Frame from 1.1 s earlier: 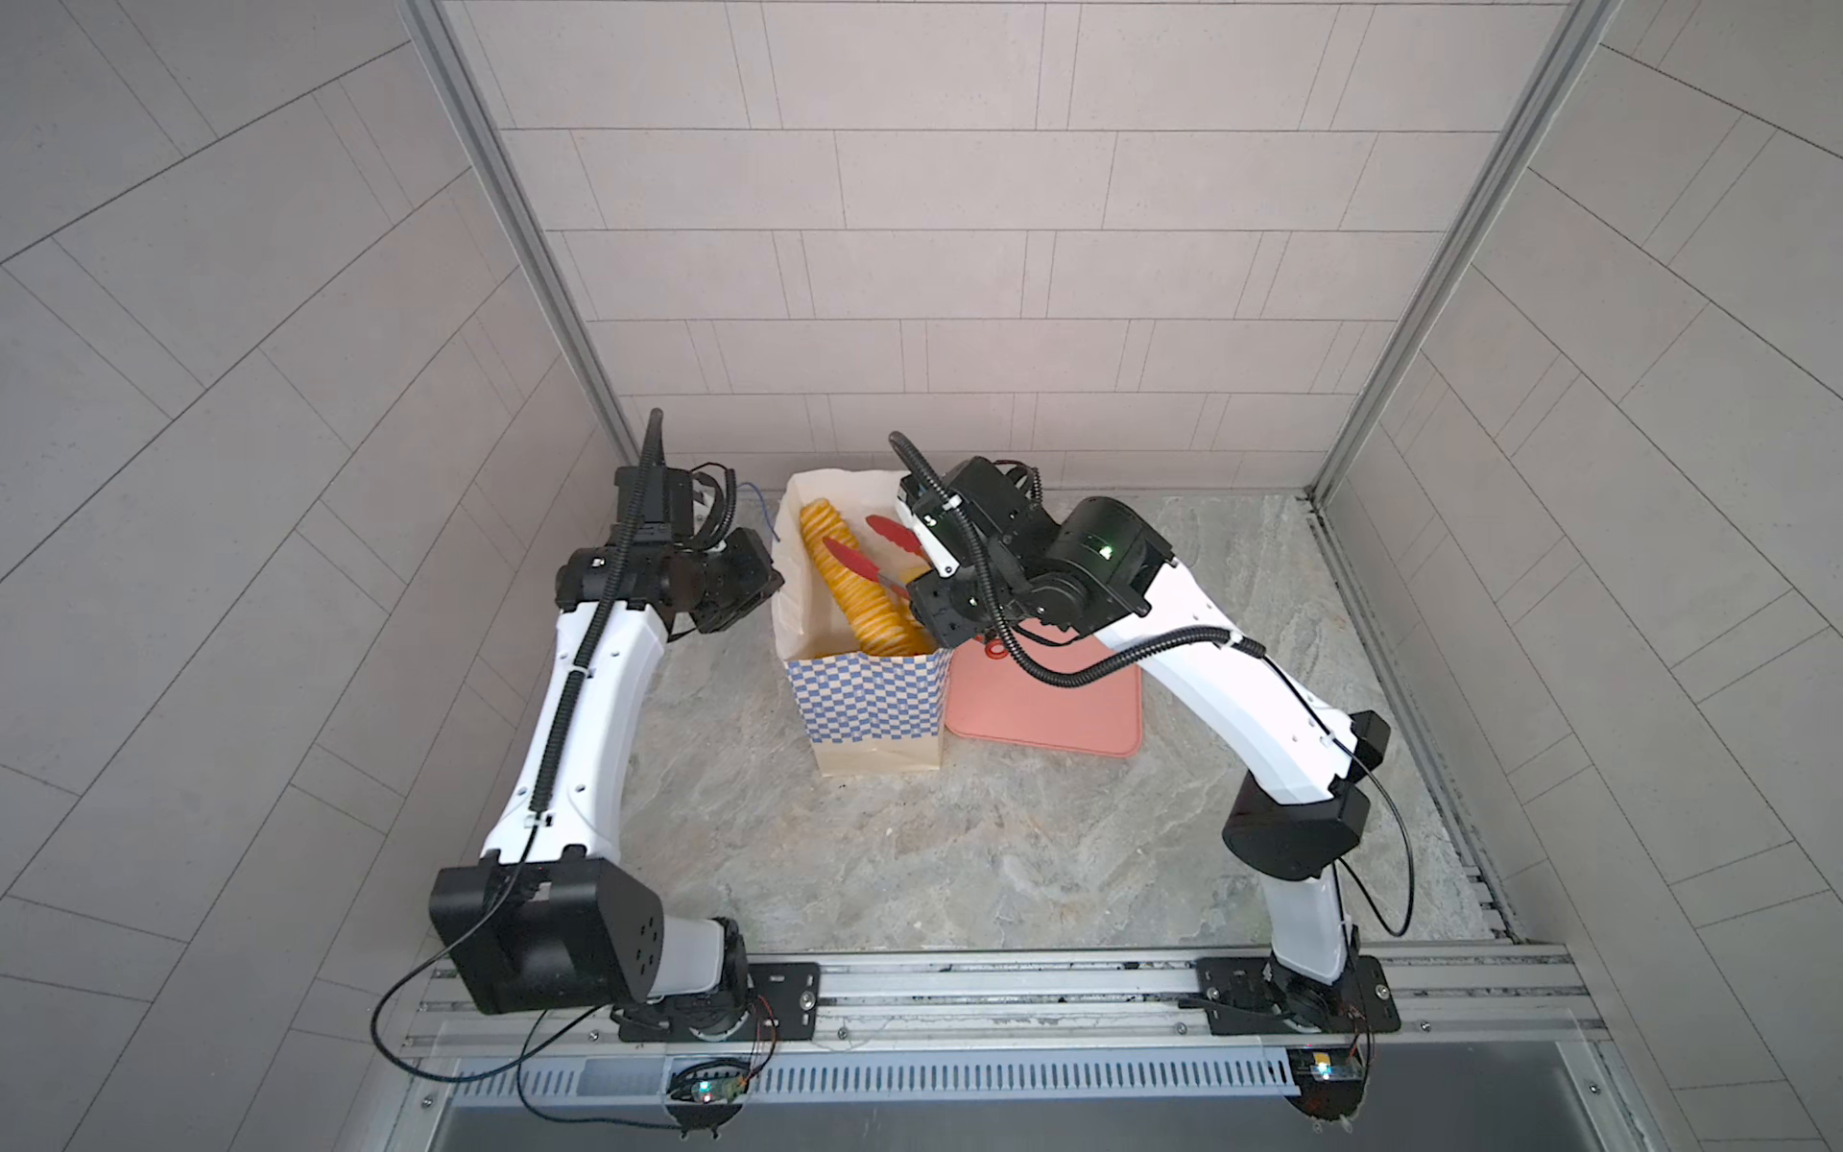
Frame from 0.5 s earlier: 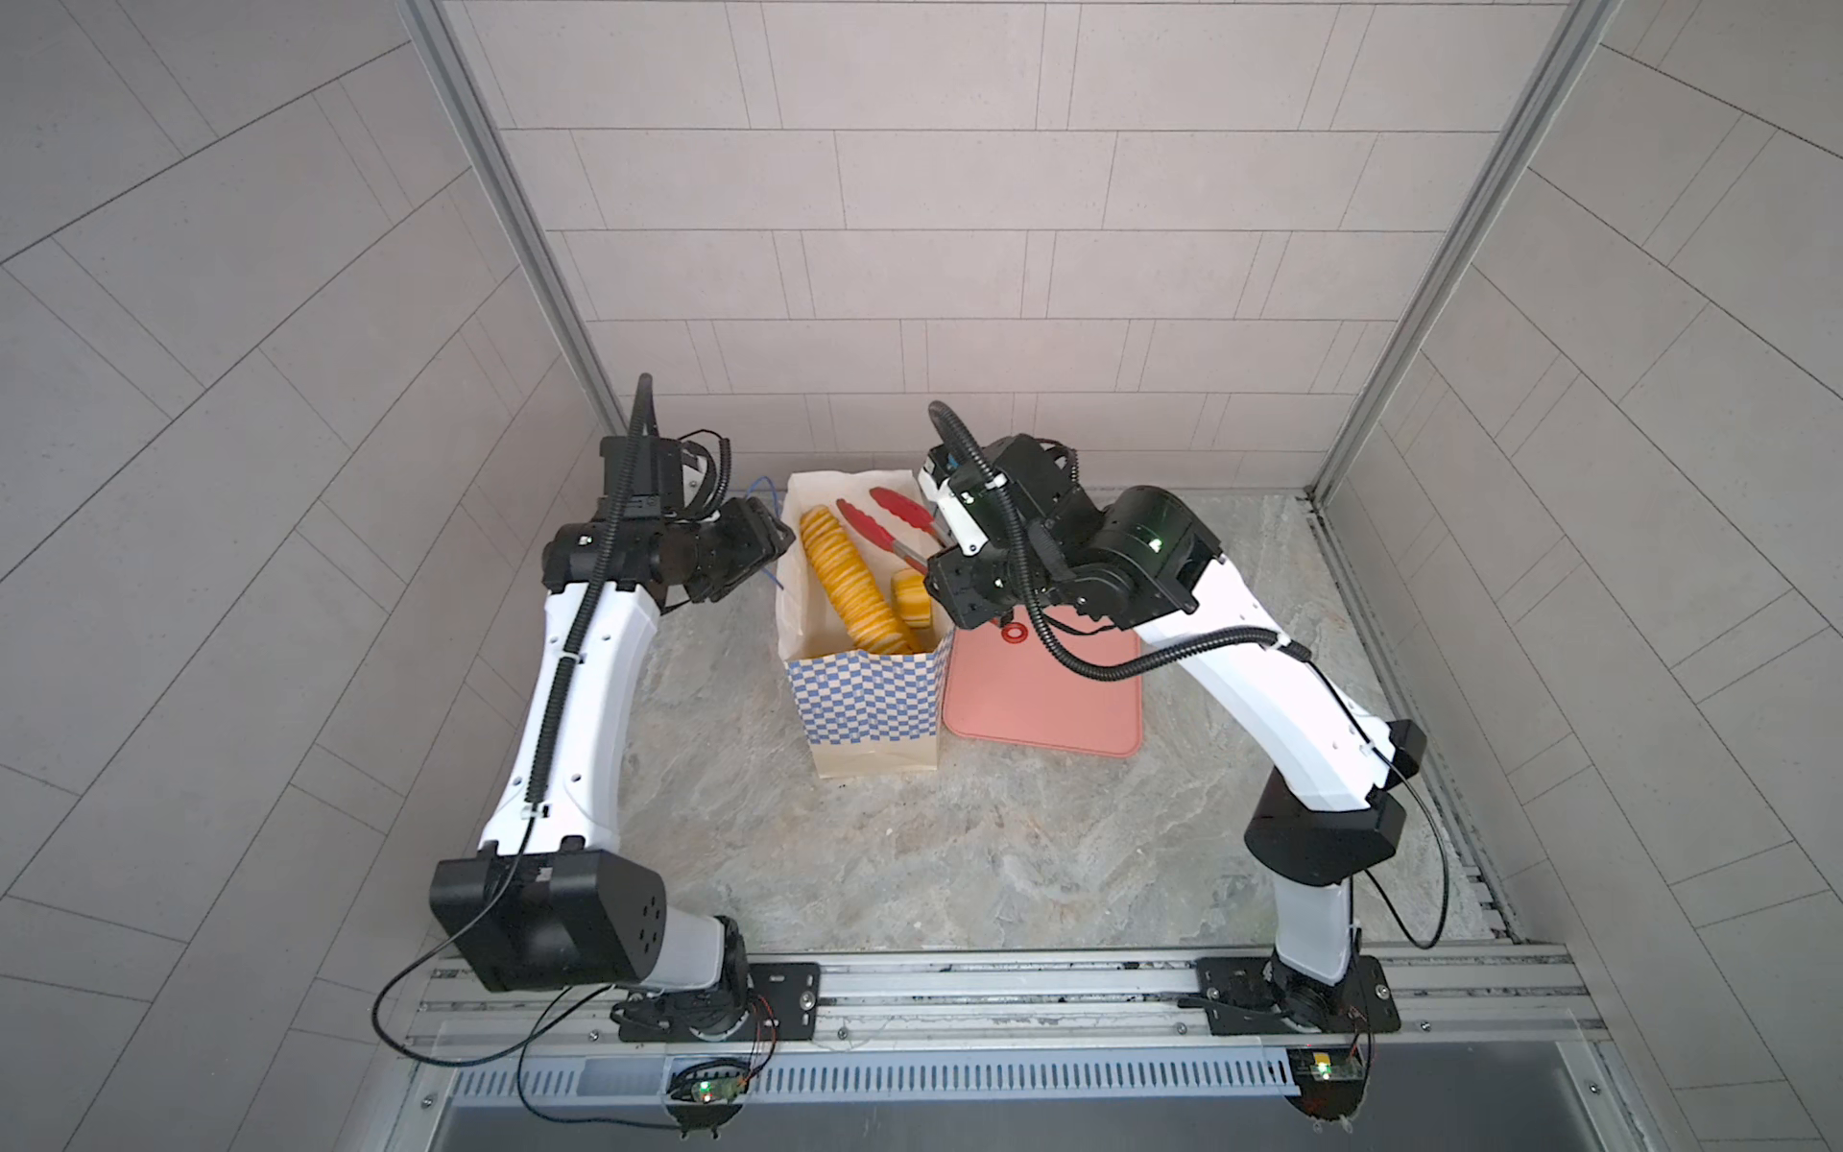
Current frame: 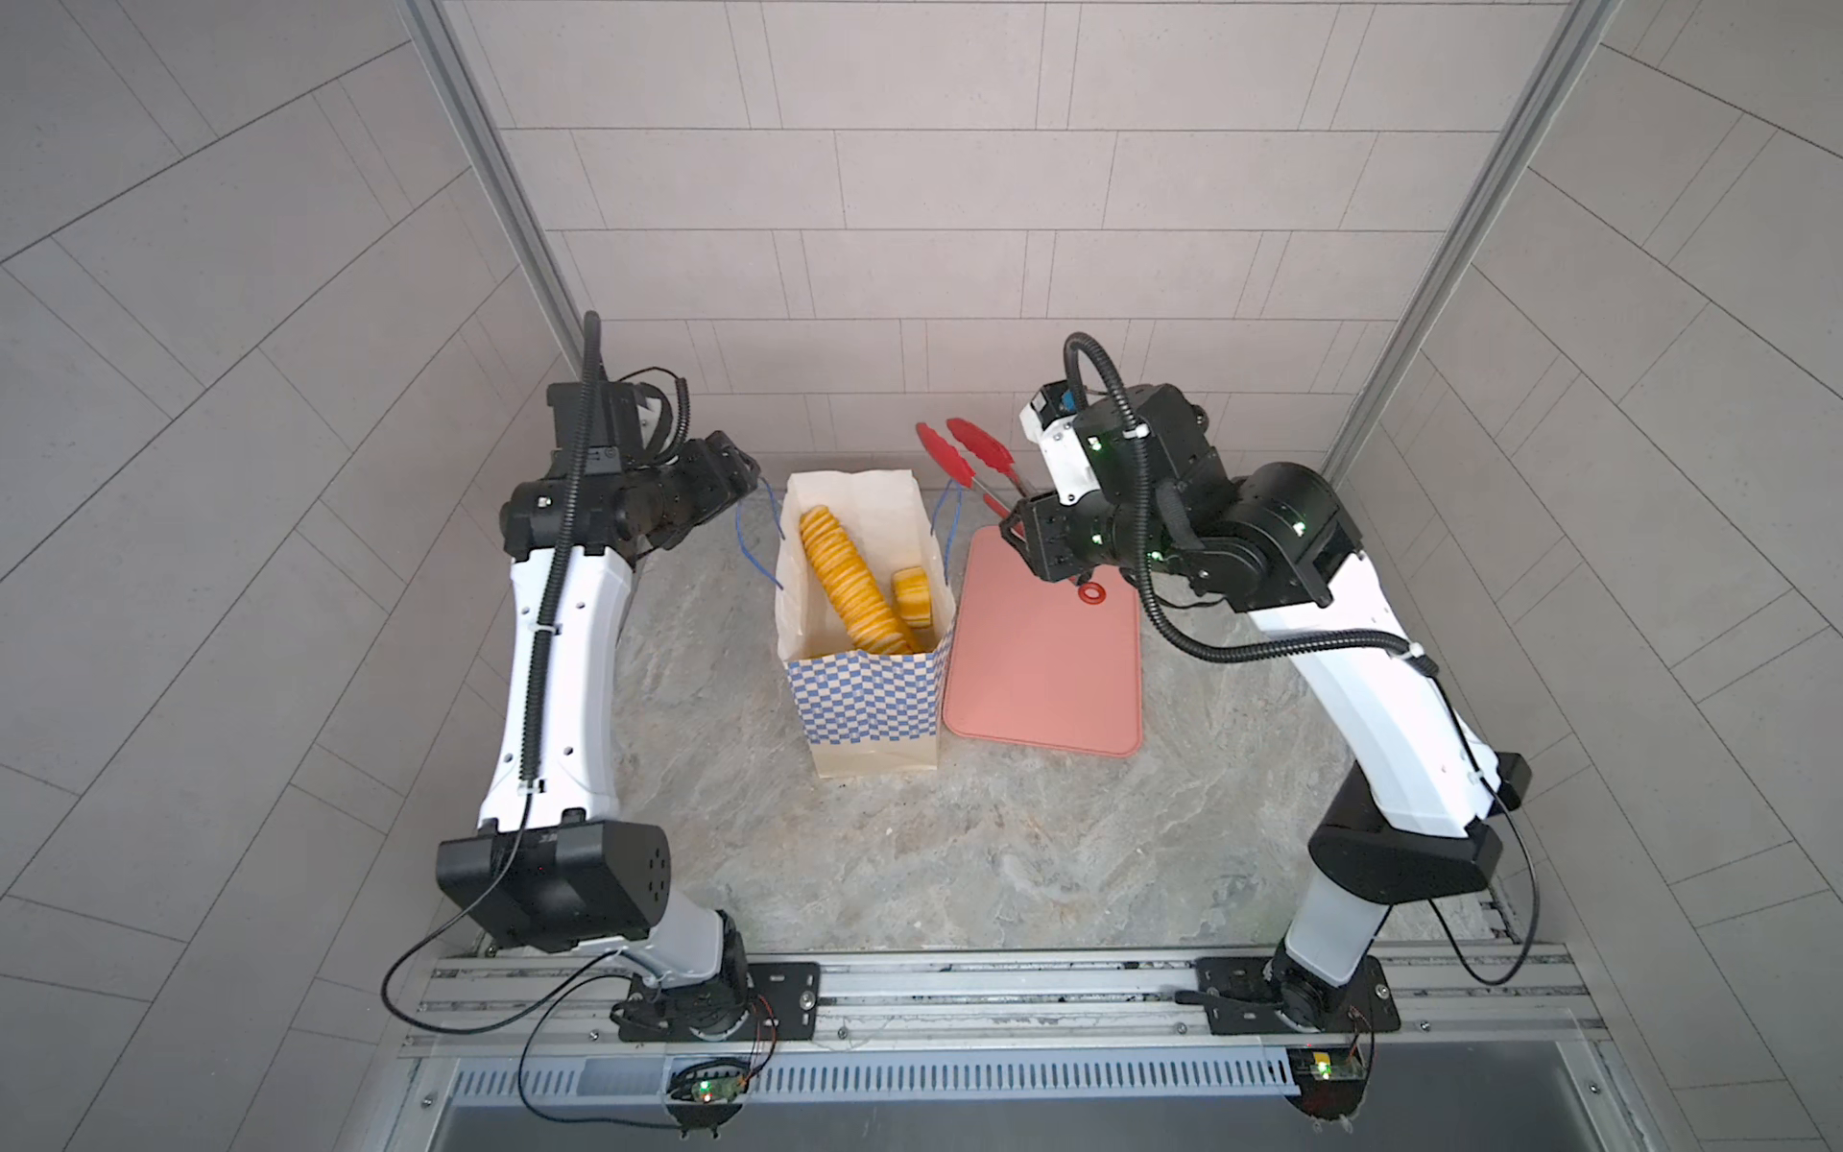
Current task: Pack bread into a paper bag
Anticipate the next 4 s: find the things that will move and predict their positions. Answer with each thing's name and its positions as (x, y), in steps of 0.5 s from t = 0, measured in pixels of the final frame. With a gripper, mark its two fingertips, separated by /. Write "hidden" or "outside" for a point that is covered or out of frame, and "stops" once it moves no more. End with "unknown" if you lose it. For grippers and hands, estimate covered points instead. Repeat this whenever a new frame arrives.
red-tipped metal tongs: (1005, 498) (1117, 540) (1178, 623) (1239, 706) (1252, 726) stops
left gripper: (760, 478)/(749, 461) (738, 481)/(726, 466) (739, 554)/(726, 538) (740, 627)/(726, 610) (747, 636)/(733, 619) (764, 616)/(750, 595) (779, 651)/(771, 615) (745, 678)/(721, 662) (723, 685)/(688, 685)
right gripper: (1002, 527)/(1025, 510) (1109, 565)/(1137, 553) (1164, 639)/(1196, 633) (1219, 713)/(1256, 712) (1222, 711)/(1269, 716) (1245, 651)/(1277, 629) (1250, 656)/(1270, 618) (1208, 684)/(1217, 650) (1184, 694)/(1187, 662)

